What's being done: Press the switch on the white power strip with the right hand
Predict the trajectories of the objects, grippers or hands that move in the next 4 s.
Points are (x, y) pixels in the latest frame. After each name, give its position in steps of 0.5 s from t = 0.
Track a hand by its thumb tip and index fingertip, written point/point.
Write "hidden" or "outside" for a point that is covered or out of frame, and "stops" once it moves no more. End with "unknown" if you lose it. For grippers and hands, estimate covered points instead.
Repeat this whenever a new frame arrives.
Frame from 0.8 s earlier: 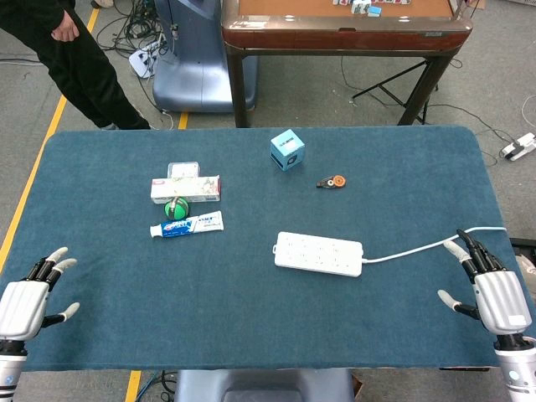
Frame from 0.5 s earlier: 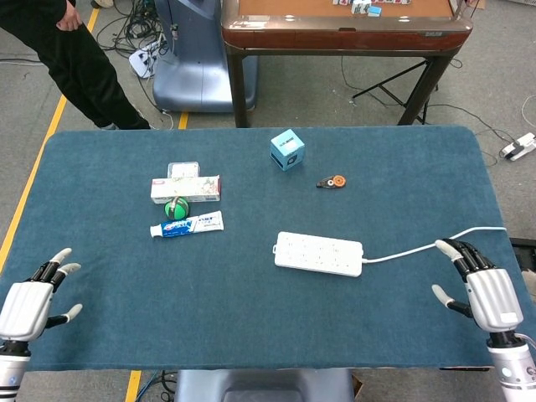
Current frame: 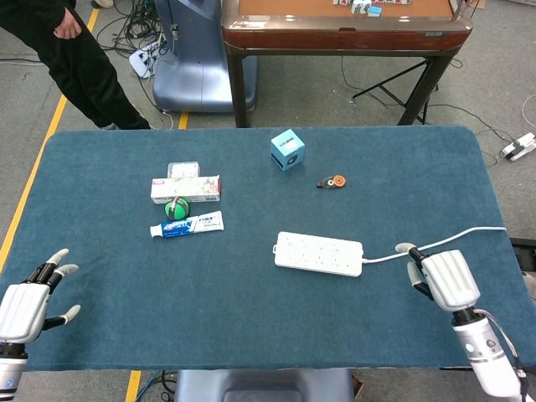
right robot hand: (410, 264)/(397, 249) (388, 260)/(377, 251) (377, 260)/(368, 251) (367, 260)/(358, 252) (361, 262)/(353, 255) (357, 262)/(348, 255) (356, 262)/(348, 256) (355, 262)/(347, 256) (375, 263)/(366, 253)
bystander's human hand: (80, 31)/(75, 37) (82, 29)/(76, 35) (82, 30)/(77, 36) (82, 30)/(77, 36) (82, 31)/(77, 37) (84, 30)/(79, 36) (84, 30)/(79, 37) (85, 29)/(80, 35) (87, 23)/(83, 30)

